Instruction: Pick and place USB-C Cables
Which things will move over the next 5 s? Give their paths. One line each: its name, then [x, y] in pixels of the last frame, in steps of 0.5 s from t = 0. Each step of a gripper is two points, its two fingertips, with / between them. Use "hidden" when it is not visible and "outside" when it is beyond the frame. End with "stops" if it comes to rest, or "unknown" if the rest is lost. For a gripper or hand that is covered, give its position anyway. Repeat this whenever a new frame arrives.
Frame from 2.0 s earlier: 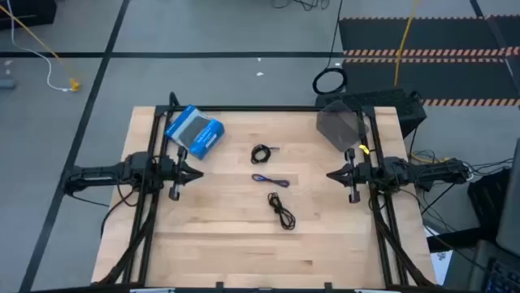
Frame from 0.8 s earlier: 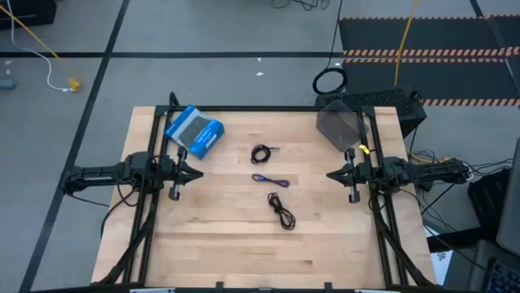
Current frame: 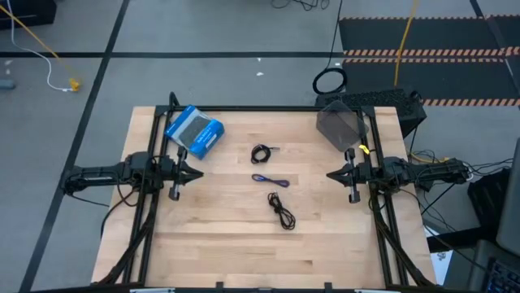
robot's left gripper: [204, 175]/[203, 176] [204, 175]/[203, 176] [204, 175]/[203, 176] [204, 175]/[203, 176] [204, 175]/[203, 176] [203, 174]/[203, 176] [203, 174]/[203, 176] [204, 174]/[204, 176] [202, 165]/[201, 166] [201, 154]/[201, 156] [199, 149]/[199, 151]
robot's right gripper: [327, 175]/[327, 175] [327, 175]/[327, 175] [327, 175]/[327, 175] [330, 172]/[330, 172] [339, 163]/[339, 163] [344, 152]/[344, 152] [349, 144]/[349, 144] [342, 146]/[342, 146] [339, 145]/[339, 145] [327, 152]/[327, 152] [320, 156]/[320, 156]

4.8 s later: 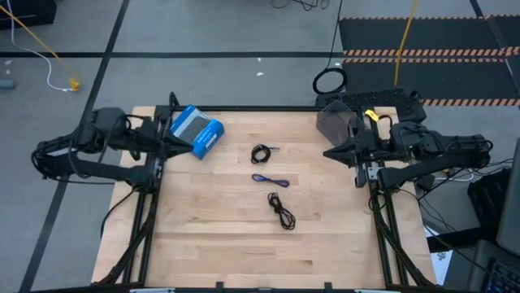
robot's left gripper: [195, 146]/[195, 148] [214, 153]/[214, 154] [232, 159]/[232, 161] [240, 163]/[240, 165] [243, 165]/[243, 166] stops
robot's right gripper: [325, 154]/[325, 154] [309, 158]/[309, 158] [294, 166]/[294, 166] [285, 190]/[285, 190] [288, 210]/[288, 210] [287, 215]/[287, 207] [285, 215]/[286, 204] [284, 216]/[285, 205] [283, 216]/[284, 207] [282, 212]/[282, 208] [282, 210]/[282, 209]

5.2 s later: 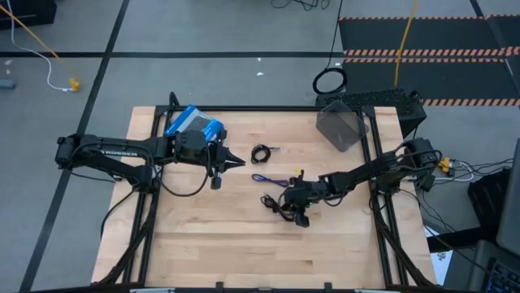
black bundled cable: [279, 208] [282, 198] [289, 190] [298, 177] [301, 172] [306, 147] [317, 123] [329, 112] [334, 118] [338, 124] [340, 127]
robot's right gripper: [282, 209]/[282, 208] [286, 199]/[286, 198] [293, 191]/[293, 190] [302, 177]/[302, 176] [307, 175]/[307, 174] [307, 151]/[307, 150] [323, 116]/[324, 115] [334, 110]/[335, 109] [340, 110]/[341, 109] [342, 120]/[343, 120] [341, 129]/[341, 128]

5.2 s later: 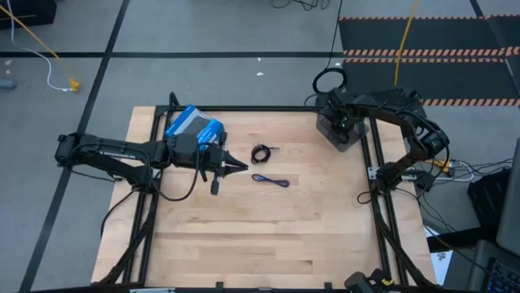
robot's left gripper: [248, 167]/[248, 168] [248, 167]/[248, 168] [248, 167]/[248, 169] [248, 167]/[248, 169] [248, 167]/[247, 169] [260, 167]/[259, 174] [272, 168]/[271, 176] [273, 172]/[272, 182] [270, 174]/[268, 183] [268, 174]/[267, 184] [266, 176]/[265, 180]
robot's right gripper: [341, 132]/[341, 131] [342, 132]/[343, 131] [343, 128]/[347, 124] [327, 131]/[333, 126] [308, 164]/[312, 156] [299, 180]/[300, 172] stops

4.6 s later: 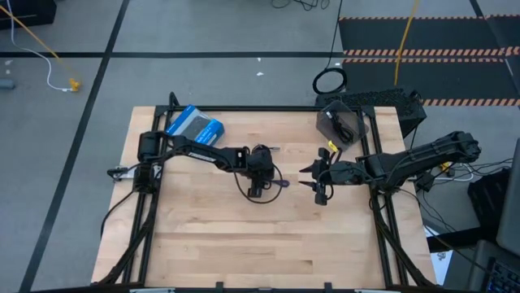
purple bundled cable: [271, 180] [271, 179] [271, 178] [271, 177] [264, 171] [246, 159] [232, 151] [239, 155] [255, 158] [267, 165] [273, 170]
robot's left gripper: [268, 174]/[266, 183] [266, 176]/[265, 179] [267, 175]/[267, 176] [266, 174]/[265, 176] [258, 168]/[258, 170] [242, 152]/[242, 154] [221, 152]/[221, 154] [235, 156]/[236, 158] [253, 162]/[253, 164] [265, 168]/[265, 170] [273, 171]/[274, 173]
robot's right gripper: [299, 180]/[301, 171] [299, 180]/[300, 171] [299, 180]/[300, 171] [299, 180]/[300, 171] [300, 181]/[302, 172] [300, 181]/[302, 172] [300, 181]/[301, 172] [295, 176]/[296, 167] [283, 174]/[284, 165] [275, 171]/[277, 161] [270, 172]/[273, 161]

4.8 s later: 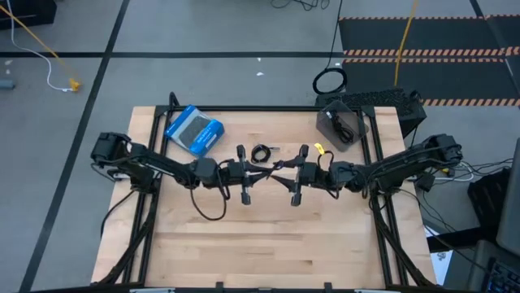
purple bundled cable: [273, 169] [274, 170] [274, 172] [275, 172] [284, 167] [307, 150] [327, 133] [336, 127] [340, 129] [344, 130] [345, 132]
robot's left gripper: [271, 171]/[271, 173] [273, 172]/[274, 174] [273, 172]/[274, 174] [272, 170]/[273, 175] [258, 165]/[258, 175] [250, 164]/[251, 173] stops
robot's right gripper: [271, 172]/[274, 162] [270, 172]/[272, 164] [270, 171]/[271, 167] [270, 171]/[271, 170] [273, 170]/[274, 169] [304, 148]/[304, 147] [324, 125]/[325, 124] [331, 118]/[332, 117] [339, 114]/[340, 114] [341, 116]/[342, 115] [340, 125]/[341, 124]

